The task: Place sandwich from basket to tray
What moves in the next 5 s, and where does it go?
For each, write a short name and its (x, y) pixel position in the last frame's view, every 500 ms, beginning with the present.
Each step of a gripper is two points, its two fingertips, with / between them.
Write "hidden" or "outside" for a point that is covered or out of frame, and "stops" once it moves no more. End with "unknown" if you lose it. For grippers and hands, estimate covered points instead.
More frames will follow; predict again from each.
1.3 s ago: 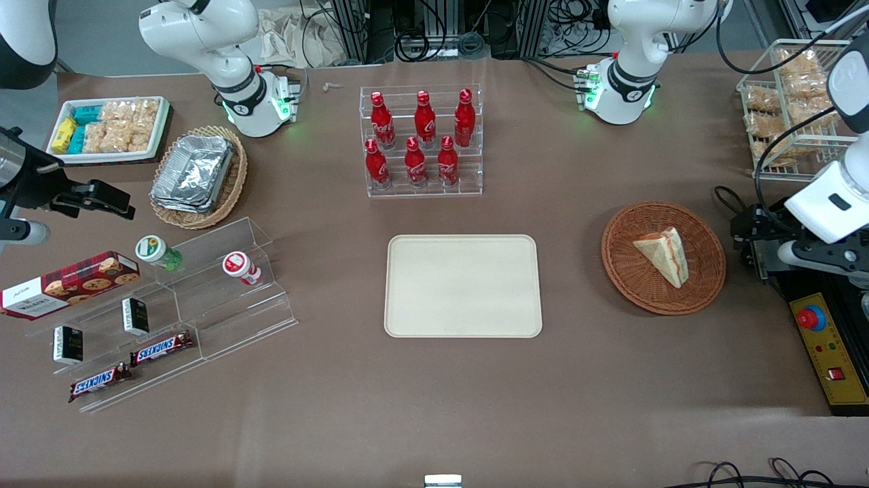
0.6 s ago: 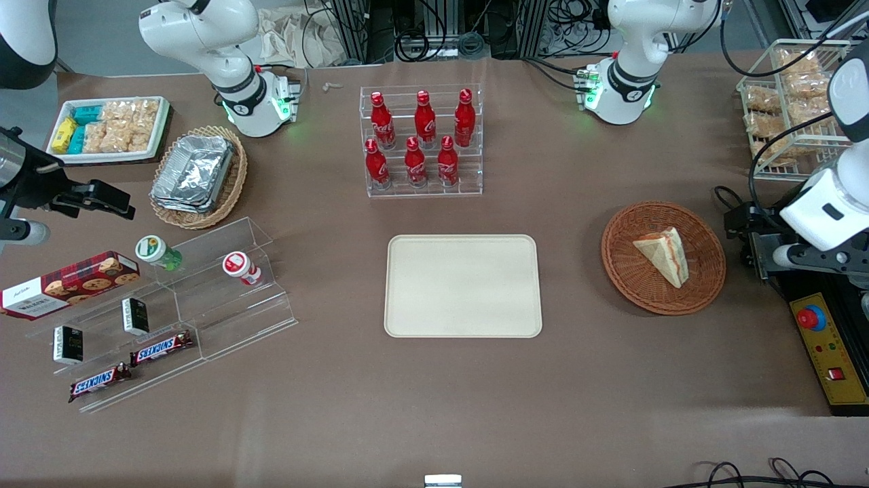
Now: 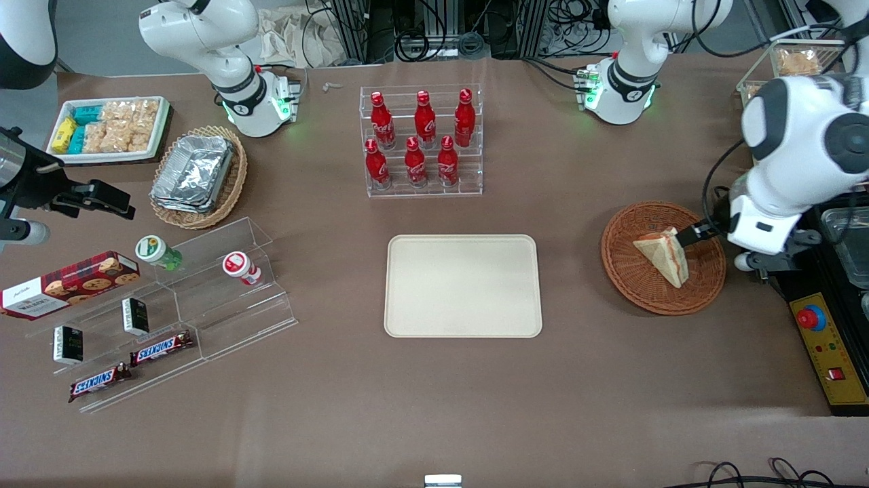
triangular sandwich: (664, 255) (664, 255) (664, 255) (664, 255) (671, 253) (678, 251) (682, 249) (623, 251) (563, 253) (526, 277) (514, 288)
gripper: (683, 244)/(722, 227) (663, 242)/(694, 222) (659, 241)/(687, 221) (655, 247)/(682, 227) (653, 250)/(675, 232) (659, 248)/(665, 242) (679, 240)/(684, 235) (704, 214)/(712, 209) (570, 226)/(578, 224) (512, 265)/(519, 263) (508, 276)/(515, 274)

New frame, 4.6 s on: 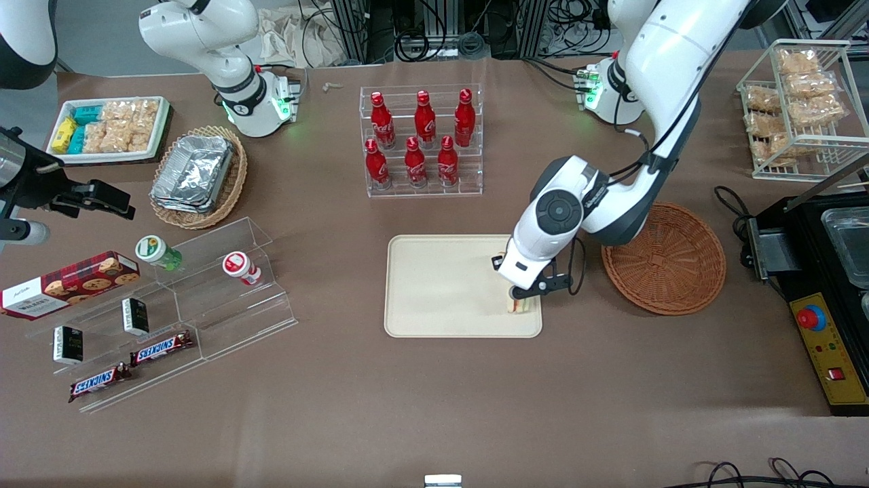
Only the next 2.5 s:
gripper: (512, 269)/(518, 267) (508, 276)/(515, 274) (501, 280)/(530, 275) (514, 284)/(552, 273) (579, 271)/(623, 263) (671, 230)/(721, 231)

